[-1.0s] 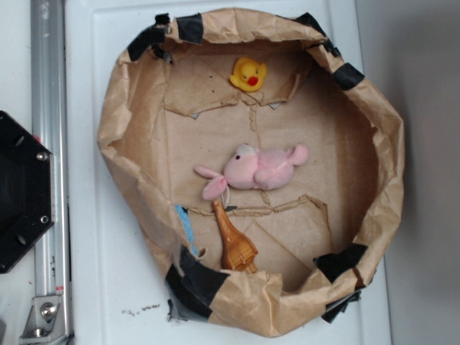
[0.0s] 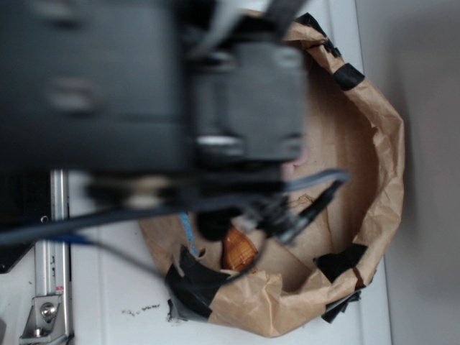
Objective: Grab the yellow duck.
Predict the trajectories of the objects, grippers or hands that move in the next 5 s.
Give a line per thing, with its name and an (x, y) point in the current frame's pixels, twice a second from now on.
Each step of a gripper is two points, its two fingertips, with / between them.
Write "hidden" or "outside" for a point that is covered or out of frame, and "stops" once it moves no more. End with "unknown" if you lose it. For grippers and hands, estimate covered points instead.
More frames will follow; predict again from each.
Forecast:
yellow rubber duck: hidden hidden hidden hidden hidden (248, 75) hidden hidden (250, 55) (250, 52) (251, 50)
black robot gripper: (208, 176)/(262, 212) (210, 153)/(264, 179) (211, 130)/(265, 145) (211, 111)/(265, 119) (208, 108)/(262, 119) (212, 119)/(266, 132) (212, 97)/(264, 106) (204, 83)/(255, 93) (223, 88)/(267, 99) (221, 83)/(267, 95) (219, 79)/(267, 90)

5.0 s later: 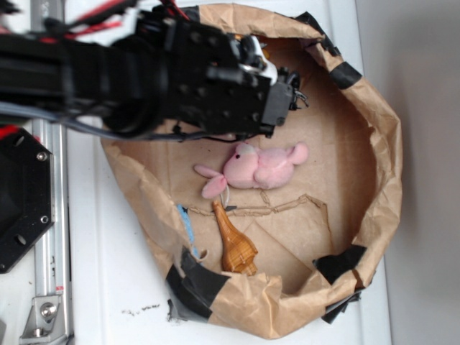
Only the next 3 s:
black robot gripper: (219, 79)/(267, 90) (219, 67)/(269, 77) (231, 56)/(280, 70) (234, 53)/(277, 70) (236, 50)/(275, 69) (231, 57)/(261, 75) (230, 84)/(262, 109)

